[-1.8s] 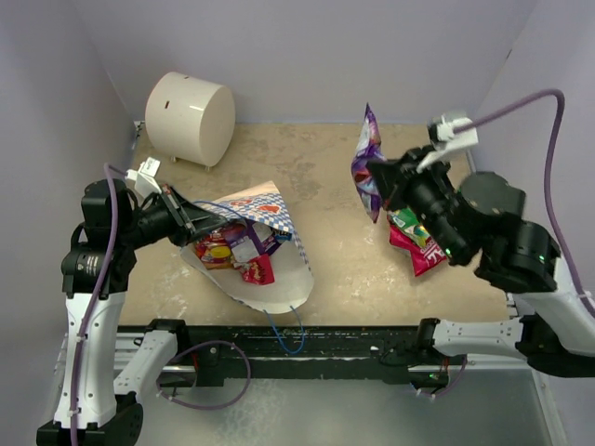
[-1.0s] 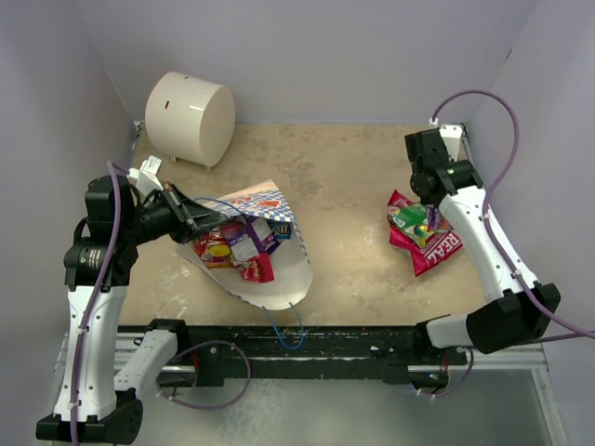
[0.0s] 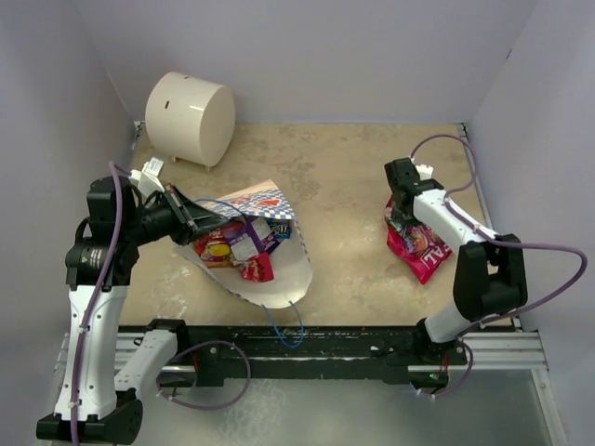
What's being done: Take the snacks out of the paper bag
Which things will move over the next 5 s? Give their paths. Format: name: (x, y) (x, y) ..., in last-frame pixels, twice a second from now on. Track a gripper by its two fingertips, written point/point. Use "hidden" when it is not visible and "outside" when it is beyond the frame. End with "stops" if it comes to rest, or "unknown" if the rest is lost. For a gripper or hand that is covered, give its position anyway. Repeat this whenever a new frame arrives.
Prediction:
small red snack packet: (256, 266) (257, 268) (257, 269) (255, 270) (253, 271) (250, 272) hidden hidden hidden hidden (302, 255)
robot's left gripper: (227, 218)/(227, 218) (226, 221)/(226, 221) (226, 223)/(226, 223) (227, 229)/(227, 229) (228, 226)/(228, 226) (228, 229)/(228, 229) (229, 231)/(229, 231) (229, 232)/(229, 232) (228, 234)/(228, 234) (228, 232)/(228, 232) (229, 229)/(229, 229)
robot's right gripper: (403, 222)/(410, 223) (395, 205)/(428, 211) (322, 252)/(348, 254) (267, 274)/(293, 260) (248, 296)/(262, 289) (245, 297)/(268, 287) (226, 277)/(255, 264) (239, 274)/(253, 268) (255, 273)/(257, 271) (249, 283)/(251, 282) (291, 258)/(293, 256)

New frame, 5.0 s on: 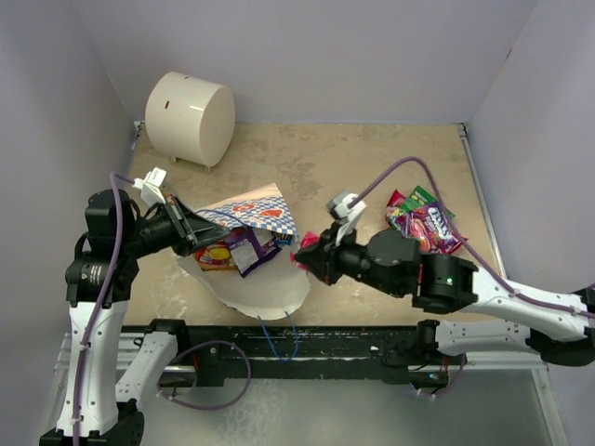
small red snack packet: (306, 251) (385, 231) (422, 224) (421, 228) stops
robot's right gripper: (295, 252)/(297, 250) (392, 186)/(395, 186) (422, 204)/(424, 205) (419, 207)/(421, 208) (405, 202)/(427, 213) (340, 239)/(360, 247) (296, 247)/(320, 246) (247, 277)/(276, 258) (242, 300)/(271, 275) (220, 285)/(246, 272) (223, 262)/(252, 253)

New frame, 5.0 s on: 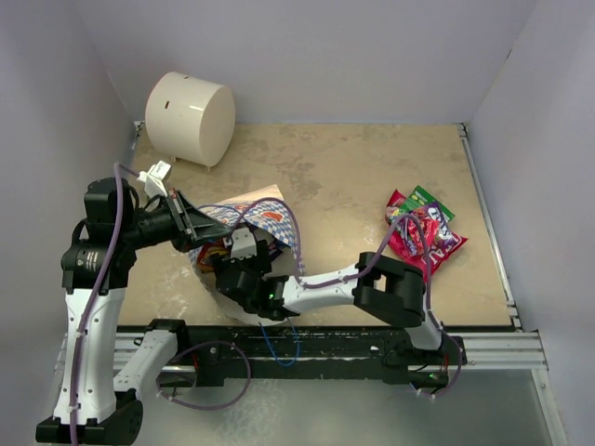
purple packet with white label: (253, 251) (254, 249) hidden hidden hidden hidden hidden (274, 272) (297, 247) (312, 225) (361, 164)
orange Fox's fruits packet: (218, 251) (218, 250) (218, 249) (219, 250) (219, 251) (222, 251) (227, 251) (234, 250) stops
robot's left gripper: (231, 228)/(231, 228) (230, 226)/(230, 226) (229, 229)/(229, 229) (228, 229)/(228, 229) (228, 229)/(228, 229) (228, 228)/(228, 228) (230, 220)/(230, 220) (232, 191)/(232, 191) (234, 168)/(234, 168) (233, 172)/(233, 172) (232, 184)/(232, 184)
robot's right gripper: (222, 260)/(252, 250) (225, 260)/(250, 251) (243, 256)/(245, 255) (259, 262)/(263, 261) (251, 271)/(273, 254) (252, 255)/(263, 246) (251, 262)/(253, 260) (271, 267)/(274, 265) (292, 248)/(295, 246) (316, 221)/(319, 219) (364, 157)/(368, 157)

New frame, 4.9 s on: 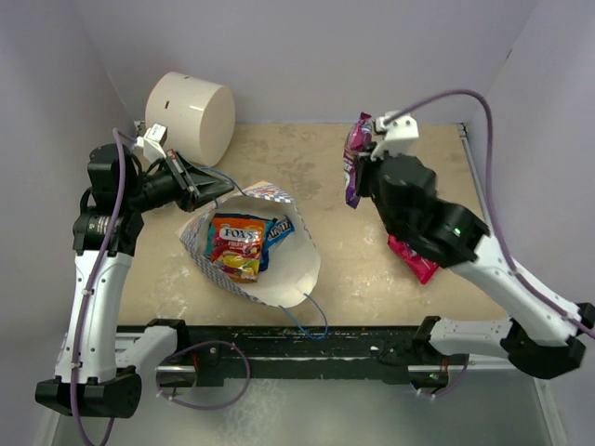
purple packet with white label: (357, 160) (382, 187) (408, 214) (420, 227) (419, 224) (418, 220) (418, 218) stops
robot's left gripper: (232, 183)/(232, 183) (233, 185)/(233, 185) (234, 186)/(234, 186) (235, 199)/(235, 199) (235, 208)/(235, 208) (235, 218)/(235, 218) (236, 224)/(236, 224) (237, 220)/(237, 220) (236, 222)/(236, 222) (235, 224)/(235, 224) (232, 230)/(232, 230)
robot's right gripper: (359, 157)/(363, 156) (422, 187)/(426, 188) (427, 212)/(430, 212) (420, 215)/(423, 215) (404, 214)/(421, 215) (401, 210)/(429, 213) (330, 226)/(354, 223) (254, 280)/(272, 271) (253, 270)/(274, 269) (232, 257)/(258, 258) (236, 255)/(246, 255)

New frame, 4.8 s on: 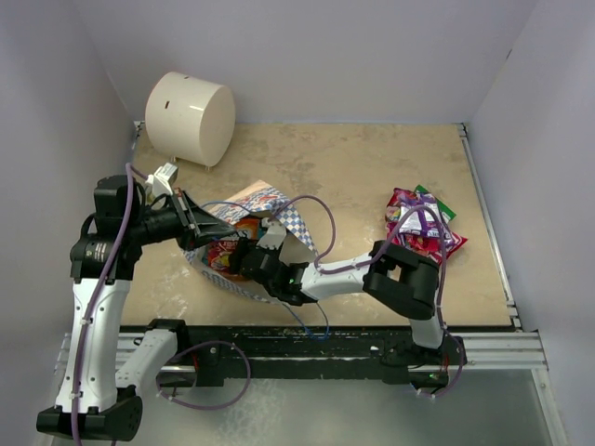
checkered paper bag: (252, 243) (250, 247) (248, 250) (247, 253) (245, 256) (243, 259) (242, 262) (238, 258) (235, 254) stops
orange Fox's fruits packet: (234, 248) (242, 254) (249, 259) (256, 265) (264, 270) (271, 276) (278, 281) (274, 277) (270, 274) stops
blue snack bag: (244, 242) (242, 244) (241, 247) (239, 250) (238, 253) (237, 256) stops
robot's left gripper: (235, 227)/(235, 227) (231, 230)/(231, 230) (229, 230)/(229, 230) (224, 229)/(224, 229) (220, 223)/(220, 223) (224, 222)/(224, 222) (229, 218)/(229, 218) (234, 216)/(234, 216) (235, 223)/(235, 223) (235, 229)/(235, 229) (234, 224)/(234, 224)
robot's right gripper: (231, 255)/(254, 256) (240, 257)/(242, 257) (243, 254)/(243, 254) (256, 260)/(256, 260) (275, 262)/(275, 262) (263, 251)/(263, 251) (267, 263)/(280, 258) (280, 279)/(306, 276) (279, 282)/(305, 282) (283, 277)/(288, 277) (284, 278)/(284, 278)

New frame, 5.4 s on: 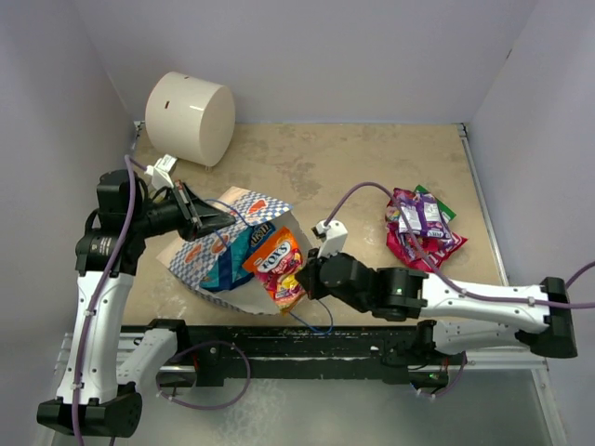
orange Fox's fruits packet: (278, 269) (316, 208) (362, 154) (407, 174) (419, 202) (419, 210) (419, 213) (420, 215) (421, 218) stops
robot's left gripper: (234, 218)/(234, 218) (231, 219)/(231, 219) (230, 221)/(230, 221) (230, 222)/(230, 222) (232, 222)/(232, 222) (231, 223)/(231, 223) (231, 224)/(231, 224) (230, 225)/(230, 225) (231, 225)/(231, 225) (227, 241)/(227, 241) (222, 235)/(222, 235)
robot's right gripper: (296, 274)/(296, 274) (325, 247)/(325, 247) (372, 158)/(372, 158) (425, 187)/(425, 187) (430, 208)/(430, 208) (427, 222)/(428, 222) (421, 231)/(426, 236) (422, 222)/(440, 236) (415, 201)/(440, 213) (307, 235)/(328, 229) (277, 279)/(285, 263)

